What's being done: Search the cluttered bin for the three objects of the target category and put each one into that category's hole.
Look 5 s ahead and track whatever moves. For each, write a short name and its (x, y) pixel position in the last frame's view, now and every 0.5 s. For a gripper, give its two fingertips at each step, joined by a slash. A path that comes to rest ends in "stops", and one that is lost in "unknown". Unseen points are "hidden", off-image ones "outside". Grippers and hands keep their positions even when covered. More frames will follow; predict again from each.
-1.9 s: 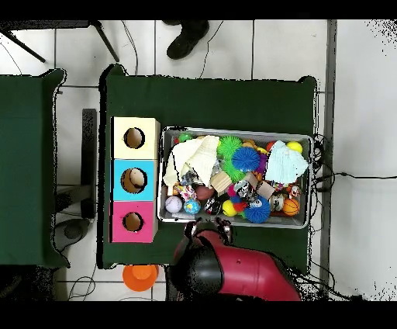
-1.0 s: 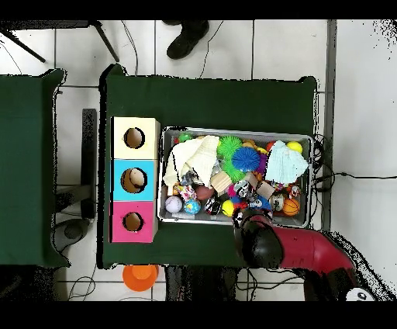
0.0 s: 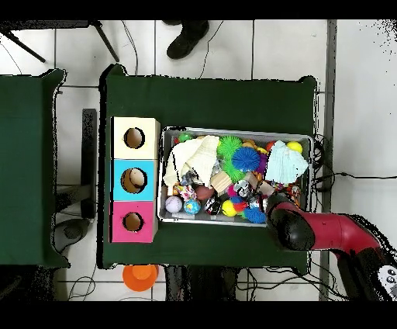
light blue cloth: (286, 163) (286, 162) (288, 161) (291, 159) (291, 154) (286, 152) (283, 151) (284, 152) (287, 154) (289, 156) (291, 157)
gripper: (265, 192)/(277, 190) (268, 183)/(279, 181) (273, 178)/(284, 175) (281, 173)/(292, 170) (284, 167)/(295, 163) (272, 150)/(283, 144) (260, 143)/(269, 136) (264, 148)/(273, 142) (272, 153)/(282, 146) (275, 155)/(284, 149) (284, 157)/(284, 157)

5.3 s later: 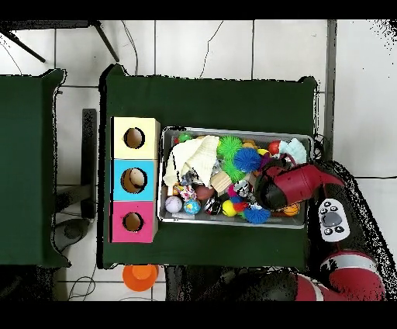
light blue cloth: (290, 156) (290, 158) (283, 160) (269, 168) (246, 177) (229, 179) (218, 174) (213, 173) stops
gripper: (282, 156)/(282, 156) (278, 159)/(278, 159) (265, 168)/(265, 168) (238, 174)/(238, 174) (207, 180)/(207, 180) (186, 181)/(186, 181) (181, 178)/(181, 178) (172, 181)/(185, 176) (178, 181)/(191, 176) (214, 184)/(227, 180) (258, 182)/(271, 180)

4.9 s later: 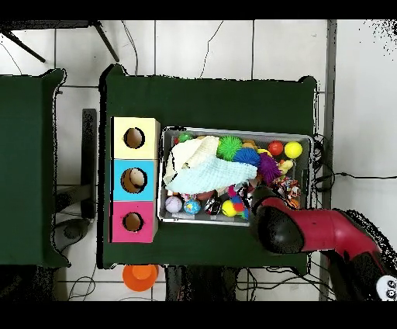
gripper: (250, 183)/(263, 180) (278, 179)/(290, 177) (285, 173)/(296, 169) (284, 162)/(296, 158) (277, 152)/(288, 148) (275, 151)/(286, 146) (275, 152)/(286, 146) (275, 155)/(285, 149) stops

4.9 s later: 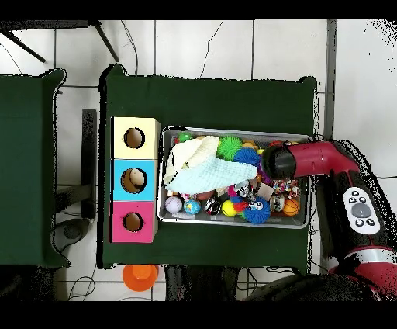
gripper: (277, 155)/(286, 148) (279, 166)/(288, 159) (288, 179)/(297, 172) (295, 179)/(305, 173) (293, 175)/(304, 170) (293, 175)/(304, 170) (289, 175)/(298, 168) (285, 166)/(294, 158) (286, 161)/(295, 154) (284, 167)/(294, 161) (285, 167)/(294, 160)

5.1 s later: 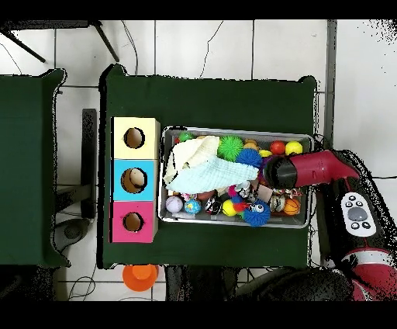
gripper: (285, 167)/(294, 160) (286, 169)/(295, 162) (288, 180)/(298, 173) (288, 183)/(297, 177) (288, 183)/(296, 178) (291, 181)/(291, 181) (291, 181)/(291, 181) (290, 188)/(290, 188) (291, 188)/(291, 188) (284, 184)/(284, 184) (275, 175)/(275, 175)

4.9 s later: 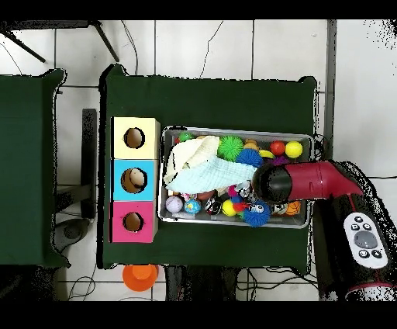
gripper: (279, 178)/(279, 178) (271, 172)/(271, 172) (262, 176)/(262, 176) (256, 183)/(256, 183) (270, 183)/(270, 183) (283, 181)/(283, 181) (283, 186)/(290, 181) (284, 189)/(294, 181) (282, 183)/(291, 176) (280, 178)/(290, 171) (279, 177)/(288, 170)

